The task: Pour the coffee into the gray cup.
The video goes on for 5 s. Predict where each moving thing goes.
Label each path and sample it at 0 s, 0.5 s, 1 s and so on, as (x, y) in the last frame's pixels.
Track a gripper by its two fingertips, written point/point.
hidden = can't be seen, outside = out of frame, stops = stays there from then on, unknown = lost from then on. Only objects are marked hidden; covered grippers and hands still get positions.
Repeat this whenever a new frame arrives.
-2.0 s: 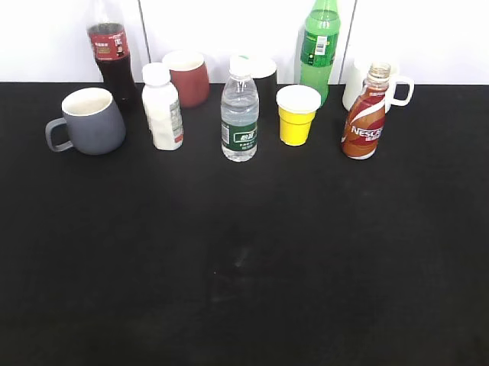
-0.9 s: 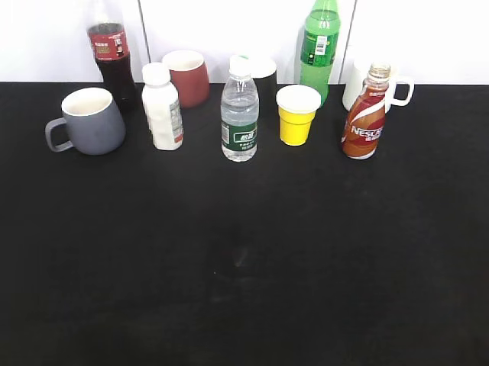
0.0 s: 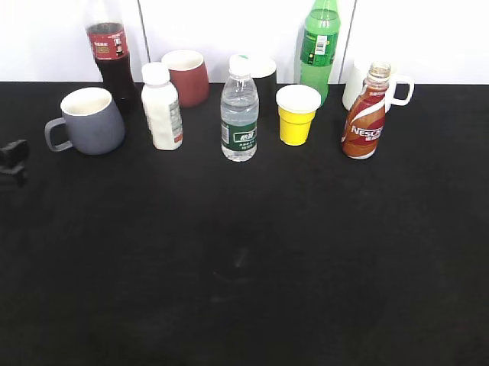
gray mug: (89, 122) (89, 122) (88, 121) (85, 119) (83, 114) (82, 109) (102, 120) (127, 136) (138, 143) stops
Nescafe coffee bottle: (366, 114) (366, 114) (366, 114) (366, 114) (366, 114) (366, 114) (366, 114) (366, 114) (366, 114) (365, 111) (342, 98)
robot's left gripper: outside/(19, 148) (9, 145)/(43, 145) (22, 135)/(53, 133) (45, 128)/(64, 128) (43, 111)/(46, 111) (14, 75)/(18, 77) (111, 113)/(115, 115) stops
robot's right gripper: outside outside outside outside outside outside outside (397, 135)/(437, 128) (360, 132)/(399, 127) (339, 131)/(372, 125) (353, 97)/(382, 89)

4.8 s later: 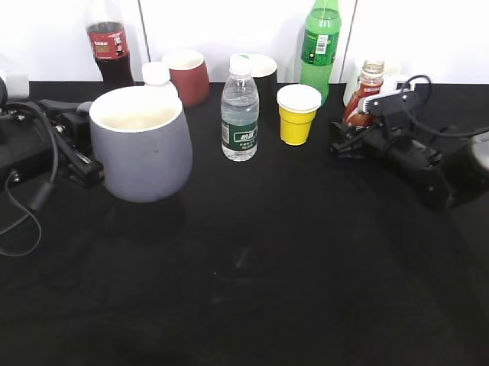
gray mug: (138, 143) (143, 152) (149, 163) (154, 173) (158, 181) stops
Nescafe coffee bottle: (361, 109) (304, 73) (253, 48) (231, 49) (216, 50) stops
robot's left gripper: (111, 111)/(114, 113) (111, 111)/(114, 113) (132, 121)/(136, 125) (138, 124)/(141, 128) (146, 127)/(149, 131) stops
robot's right gripper: (340, 126)/(366, 119) (325, 29)/(359, 12) (237, 92)/(257, 51) (212, 84)/(218, 33) (213, 60)/(215, 6) (219, 53)/(217, 0) (224, 47)/outside (224, 45)/outside (222, 41)/outside stops

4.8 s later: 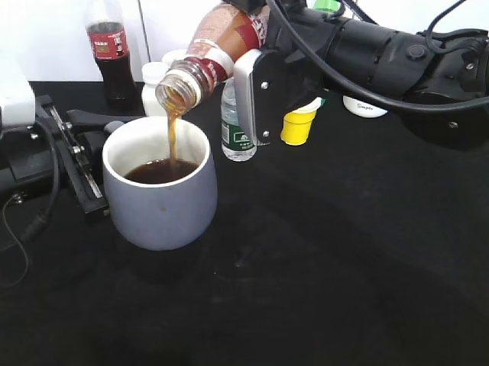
gray mug: (158, 181) (158, 182) (158, 182) (158, 182) (158, 182) (127, 154) (66, 102) (67, 118) (87, 119) (94, 122) (95, 124)
Nescafe coffee bottle: (220, 50) (219, 51) (219, 52) (218, 51) (216, 50) (224, 37) (240, 15) (244, 8) stops
robot's left gripper: (148, 126)/(151, 130) (148, 126)/(151, 130) (148, 127)/(151, 131) (148, 127)/(151, 131) (148, 127)/(151, 131) (138, 108)/(141, 111) (69, 83)/(73, 85) (30, 113)/(34, 113) (57, 106)/(61, 106) (62, 111)/(74, 113) (53, 128)/(71, 130)
robot's right gripper: (223, 40)/outside (223, 39)/outside (224, 38)/outside (223, 35)/outside (222, 32)/outside (214, 33)/outside (199, 18)/outside (203, 11)/outside stops

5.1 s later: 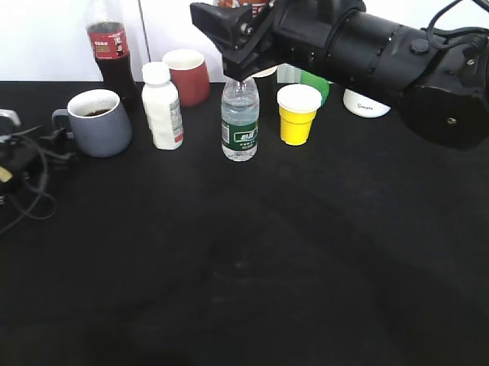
Nescafe coffee bottle: (244, 8) (343, 10) (415, 20) (399, 56) (383, 92) (377, 104) stops
robot's left gripper: (44, 133)/(64, 134) outside/(24, 131) (11, 124)/(35, 126) (12, 124)/(35, 126) (14, 124)/(36, 126) (16, 124)/(39, 127) (42, 197)/(82, 202) outside outside stops
robot's right gripper: (203, 11)/outside (250, 20)/(284, 4) (378, 56)/(411, 51) (357, 119)/(384, 115) (354, 124)/(386, 119) (365, 135)/(399, 131) (410, 165)/(451, 164) (466, 123)/outside outside stops

